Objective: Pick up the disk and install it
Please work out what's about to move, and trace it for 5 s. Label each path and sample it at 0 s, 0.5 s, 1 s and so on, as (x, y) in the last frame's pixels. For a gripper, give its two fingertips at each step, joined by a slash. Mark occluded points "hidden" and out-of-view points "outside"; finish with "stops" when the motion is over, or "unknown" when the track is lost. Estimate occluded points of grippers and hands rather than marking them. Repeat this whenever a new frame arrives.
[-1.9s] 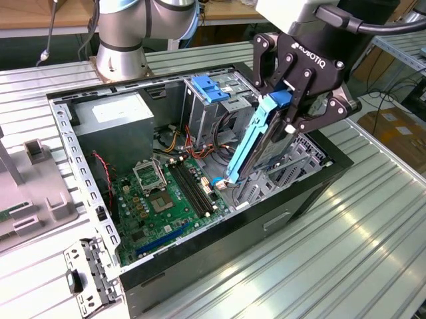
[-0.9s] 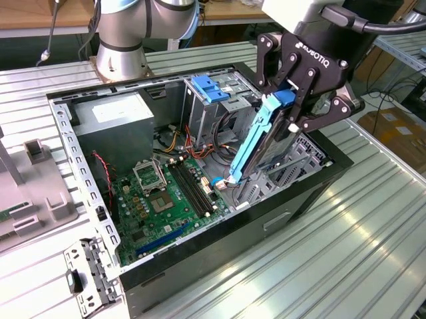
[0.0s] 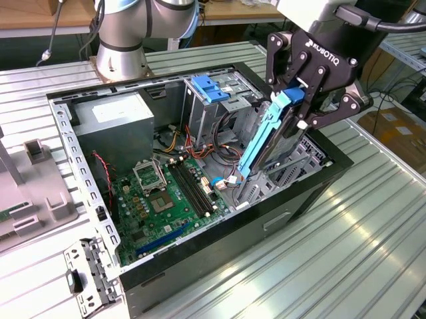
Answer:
gripper: (274, 119)/(288, 133) (278, 118)/(291, 132) (279, 118)/(293, 131) (280, 118)/(293, 131) (280, 117)/(294, 131) (281, 117)/(294, 131) (281, 117)/(295, 131) stops

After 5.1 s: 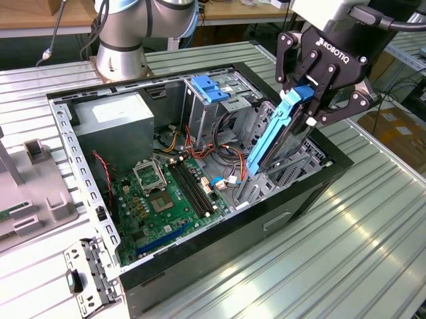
hard disk in blue caddy: (292, 127) (294, 126) (297, 125) (299, 124) (303, 123) (307, 122) (311, 122) (314, 121) (317, 120) (319, 120) (321, 119)
gripper: (285, 116)/(298, 129) (286, 116)/(299, 129) (288, 115)/(301, 128) (291, 114)/(304, 127) (294, 113)/(308, 126) (299, 112)/(312, 124) (302, 111)/(315, 124) (305, 111)/(318, 123) (309, 110)/(322, 123) (311, 110)/(324, 122) (314, 109)/(327, 121)

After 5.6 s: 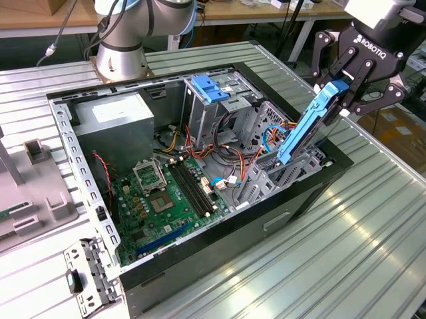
hard disk in blue caddy: (324, 118) (327, 117) (330, 116) (333, 115) (336, 114) (335, 115) (334, 115) (333, 115) (332, 115) (330, 116) (328, 117)
gripper: (316, 108)/(329, 120) (319, 107)/(332, 119) (321, 107)/(335, 118) (325, 106)/(338, 117) (329, 104)/(342, 116) (329, 104)/(342, 115) (329, 104)/(342, 115) (328, 104)/(341, 116) (325, 106)/(339, 117) (324, 106)/(337, 118) (321, 107)/(334, 119)

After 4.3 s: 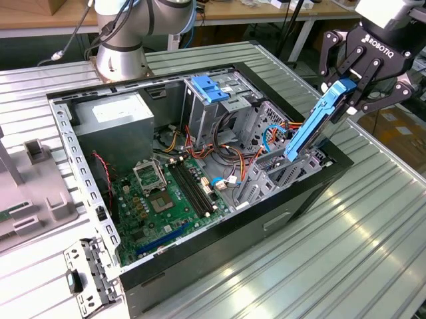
hard disk in blue caddy: (331, 116) (329, 117) (327, 118) (324, 119) (322, 120) (319, 121) (317, 122) stops
gripper: (324, 106)/(337, 118) (322, 107)/(335, 119) (320, 108)/(333, 120) (317, 109)/(330, 121) (314, 110)/(328, 122) (313, 111)/(326, 123) (311, 112)/(324, 124) (308, 113)/(321, 126) stops

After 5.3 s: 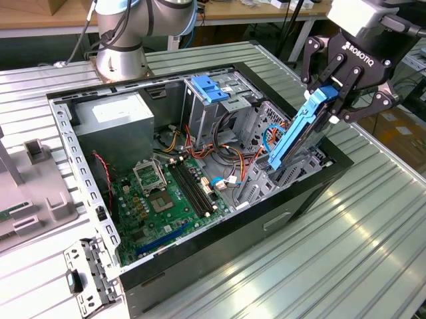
hard disk in blue caddy: (314, 124) (314, 125) (313, 126) (312, 126) (312, 127) (310, 127) (308, 126) (306, 126) (303, 126) (301, 127) (299, 128)
gripper: (307, 114)/(320, 127) (307, 115)/(320, 127) (306, 116)/(319, 129) (305, 117)/(318, 129) (305, 117)/(318, 129) (305, 117)/(317, 129) (302, 116)/(315, 129) (301, 116)/(313, 129) (298, 115)/(310, 128) (296, 117)/(307, 129) (294, 119)/(306, 132)

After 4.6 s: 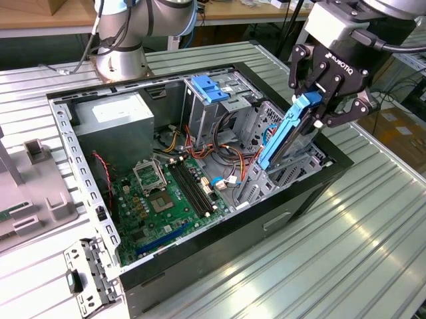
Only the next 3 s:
gripper: (296, 118)/(307, 130) (294, 120)/(305, 132) (293, 121)/(304, 134) (292, 122)/(303, 135) (292, 124)/(303, 136) (291, 125)/(302, 137) (290, 127)/(301, 139)

